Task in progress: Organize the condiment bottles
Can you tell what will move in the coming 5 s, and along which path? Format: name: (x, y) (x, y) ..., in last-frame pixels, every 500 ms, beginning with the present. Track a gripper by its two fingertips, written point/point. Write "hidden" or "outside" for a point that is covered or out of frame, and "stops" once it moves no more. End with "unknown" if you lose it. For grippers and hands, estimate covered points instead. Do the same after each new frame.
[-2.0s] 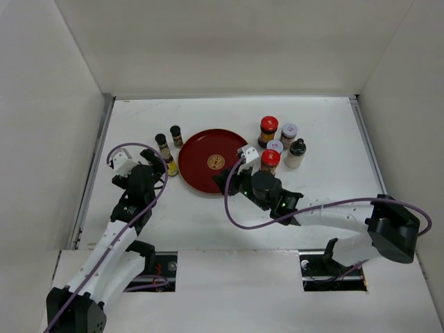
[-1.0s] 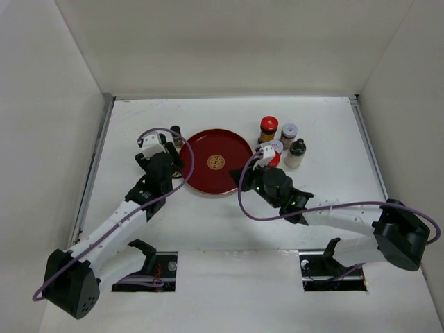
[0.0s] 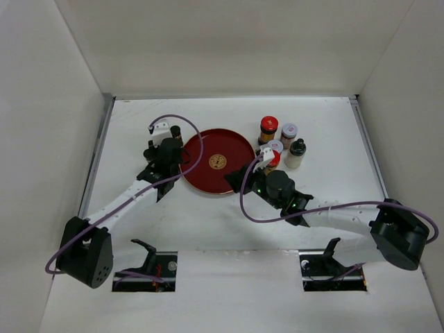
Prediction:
yellow-label sauce bottle: hidden (196, 135) hidden hidden (205, 134) stops
robot's left gripper: (164, 150)/(172, 148) (181, 122)/(189, 120) (198, 121)/(206, 120) (195, 122)/(212, 120) (180, 114)/(196, 109) (171, 130)/(185, 126) (168, 130)/(181, 126) (168, 130)/(178, 127) (181, 130)/(192, 127) (188, 140)/(199, 138) (183, 141)/(200, 138)
robot's right gripper: (224, 175)/(230, 172) (232, 169)/(238, 167) (238, 166)/(245, 166) stops

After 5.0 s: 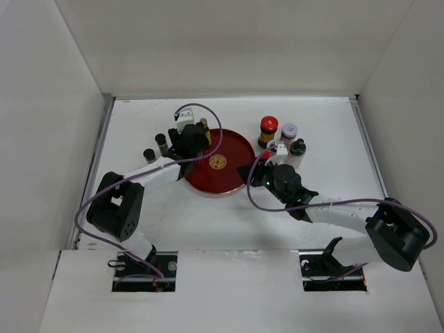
small black-capped spice jar: (162, 144) hidden hidden hidden hidden hidden hidden (191, 160) stops
robot's left gripper: (183, 141)/(200, 138) (153, 136)/(169, 129) (153, 143)/(168, 137) (156, 139)/(165, 135) (163, 132)/(174, 128) (180, 151)/(191, 148) (181, 156)/(197, 152) (152, 153)/(170, 144) (141, 163)/(156, 153) (141, 155)/(150, 149) (158, 152)/(168, 148)

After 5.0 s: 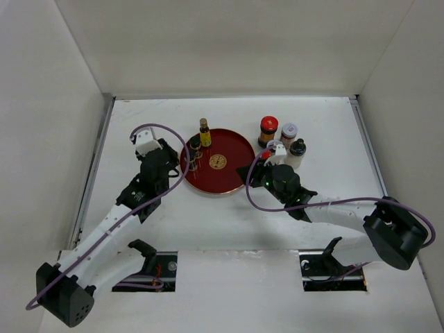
red-lidded sauce jar: (269, 163) (269, 163) (269, 163) (269, 163) (269, 163) (269, 163) (266, 164) (264, 159) (240, 141) (221, 136) (219, 135)
robot's left gripper: (160, 152)/(170, 148) (196, 165)/(206, 165) (192, 173)/(207, 172) (183, 165)/(208, 162) (157, 158)/(170, 152) (153, 173)/(160, 165) (156, 172)/(163, 165) stops
robot's right gripper: (237, 169)/(243, 168) (237, 167)/(244, 167) (237, 167)/(244, 166) (239, 164)/(245, 163) (251, 157)/(266, 157) (259, 163)/(282, 163) (260, 160)/(277, 160) (263, 156)/(281, 155) (229, 135)/(246, 133) (213, 131)/(229, 128) (212, 125)/(232, 122)

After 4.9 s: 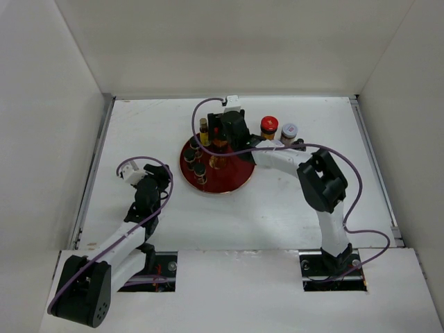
white-lidded jar: (273, 152) (273, 152) hidden hidden (267, 150) (223, 160) (212, 160) stops
robot's right gripper: (211, 127)/(230, 124) (259, 125)/(268, 126) (267, 140)/(285, 142) (267, 145)/(283, 147) (261, 142)/(277, 143) (207, 153)/(222, 149) (202, 153)/(219, 148) (239, 122)/(258, 123) (260, 117)/(282, 119) (262, 125)/(278, 126) (262, 124)/(278, 125)

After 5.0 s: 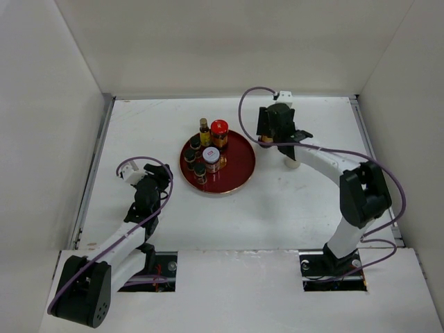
red-lidded sauce jar: (268, 132) (244, 138) (241, 141) (241, 141) (241, 141) (241, 141) (241, 141) hidden hidden (241, 141) (241, 141)
black-capped white shaker bottle: (296, 154) (296, 154) (296, 154) hidden hidden hidden (254, 156) (233, 159) (228, 160) stops
robot's right gripper: (262, 124)/(278, 125) (236, 133)/(253, 132) (232, 132)/(252, 131) (280, 125)/(292, 127) (290, 141)/(310, 146) (292, 144)/(306, 148) (253, 148)/(268, 148) (225, 155)/(239, 152) (220, 148)/(240, 145) (262, 130)/(268, 130) (283, 125)/(302, 130)

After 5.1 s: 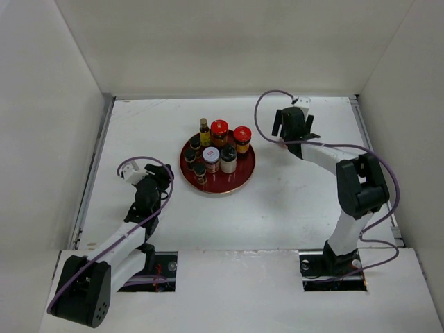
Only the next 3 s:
white-lidded jar: (288, 136) (288, 136) (271, 152) (230, 171) (222, 174) stops
robot's left gripper: (160, 172)/(167, 165) (160, 173)/(168, 165) (158, 173)/(168, 164) (153, 173)/(167, 159) (153, 177)/(168, 161) (150, 177)/(166, 161) (148, 178)/(164, 160)
robot's right gripper: (280, 127)/(300, 131) (282, 127)/(297, 130) (266, 144)/(282, 145) (224, 165)/(239, 160) (214, 170)/(230, 165) (229, 150)/(253, 146) (263, 154)/(284, 159)

